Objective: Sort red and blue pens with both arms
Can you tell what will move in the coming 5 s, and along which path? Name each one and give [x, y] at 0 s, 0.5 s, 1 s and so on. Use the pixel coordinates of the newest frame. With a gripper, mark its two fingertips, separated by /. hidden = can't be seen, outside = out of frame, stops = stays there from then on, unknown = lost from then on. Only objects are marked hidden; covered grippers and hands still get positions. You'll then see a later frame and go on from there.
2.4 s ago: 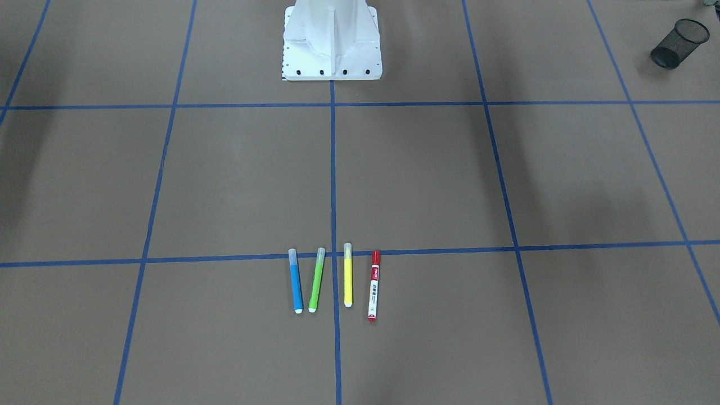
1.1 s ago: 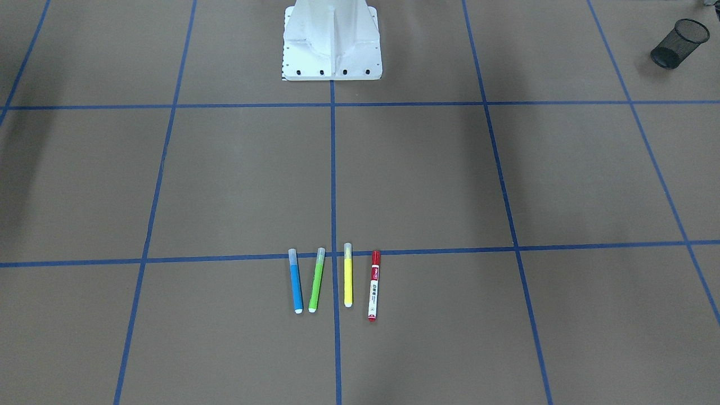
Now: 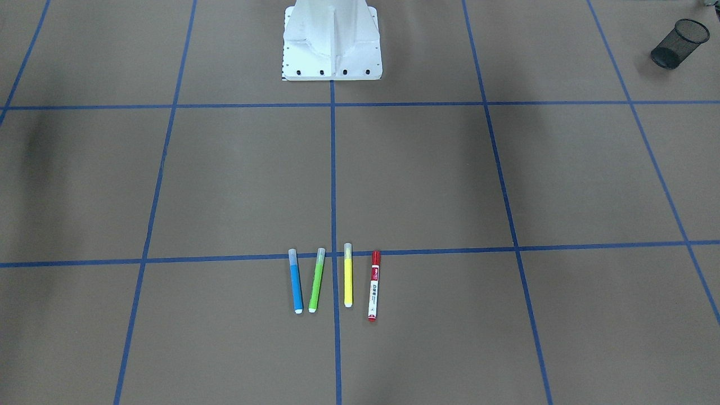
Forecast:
robot's left gripper: outside [710, 163]/[663, 147] [605, 196]/[563, 181] [516, 230]/[476, 216] [445, 254]/[405, 244] [414, 260]/[375, 255] [403, 259]/[369, 254] [392, 256]/[367, 253] [386, 254]/[366, 251] stops
robot's right gripper: outside [27, 199]/outside [108, 211]/[59, 228] [143, 215]/[95, 230] stops

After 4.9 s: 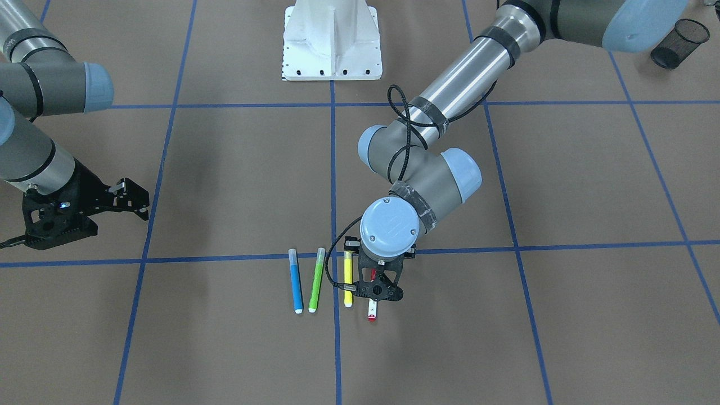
red and white marker pen: [374, 286] [374, 286] [374, 286] [373, 286] [367, 282] [360, 278] [390, 235] [439, 184] [524, 131] [597, 86] [645, 54]
robot's left gripper: [385, 254]/[368, 252] [382, 254]/[366, 252] [380, 253]/[368, 252] [380, 253]/[369, 252] [378, 253]/[370, 252] [368, 247]/[360, 245] [381, 211]/[372, 209] [442, 150]/[433, 148] [537, 94]/[529, 92] [621, 48]/[613, 46] [675, 2]/outside

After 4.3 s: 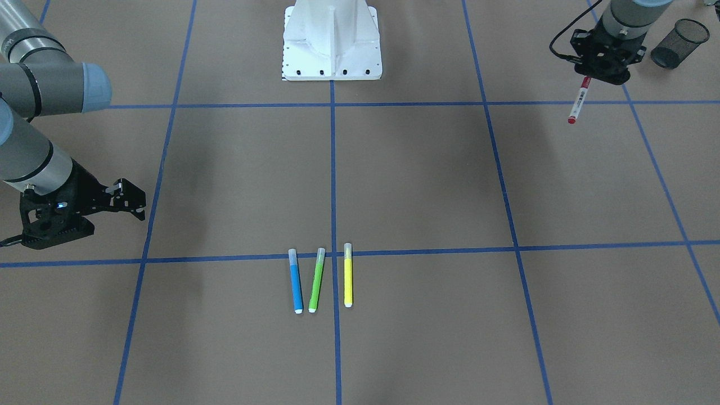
red and white marker pen: [581, 97] [628, 65] [676, 33] [694, 24] [705, 19] [710, 14] [706, 12] [701, 15] [692, 26] [681, 40] [678, 43]
robot's left gripper: [594, 66]/[586, 63] [658, 17]/[650, 14] outside outside outside outside outside outside outside outside outside

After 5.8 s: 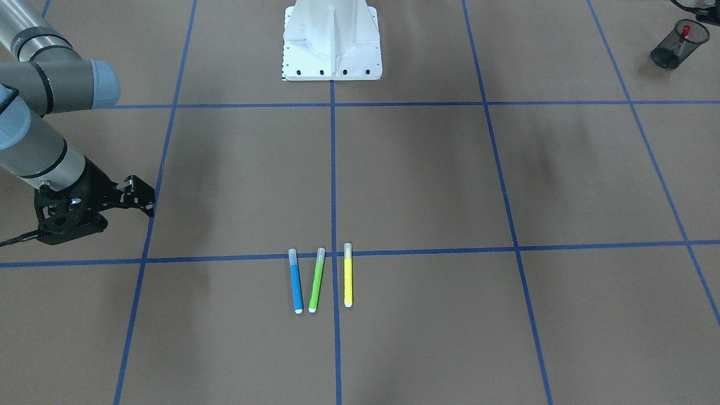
robot's left gripper: outside outside/[697, 23] outside/[719, 73] outside stops
robot's right gripper: [151, 215]/[105, 229] [156, 214]/[110, 229] [172, 213]/[127, 227] [228, 224]/[183, 232] [282, 252]/[238, 252] [305, 262]/[262, 261] [303, 258]/[276, 258] [300, 255]/[281, 256] stops

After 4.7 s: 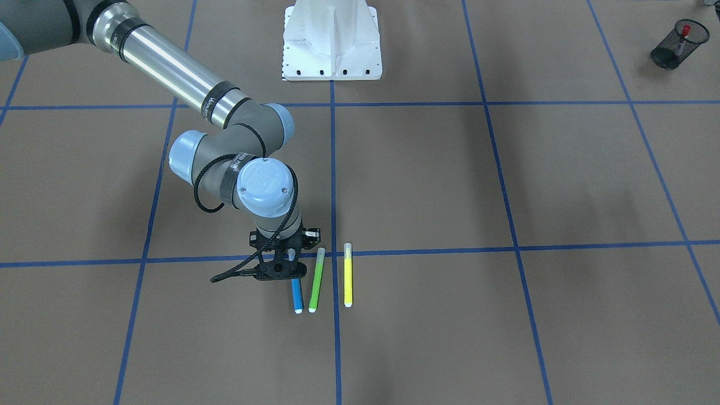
blue marker pen: [295, 280] [284, 275] [274, 270] [261, 265] [179, 229] [96, 193] [18, 159] hidden hidden hidden hidden
robot's right gripper: [297, 252]/[283, 253] [294, 252]/[286, 253] [296, 249]/[289, 250] [265, 231]/[257, 232] [196, 200]/[187, 202] [113, 162]/[104, 165] [11, 125]/[1, 129] outside outside outside outside

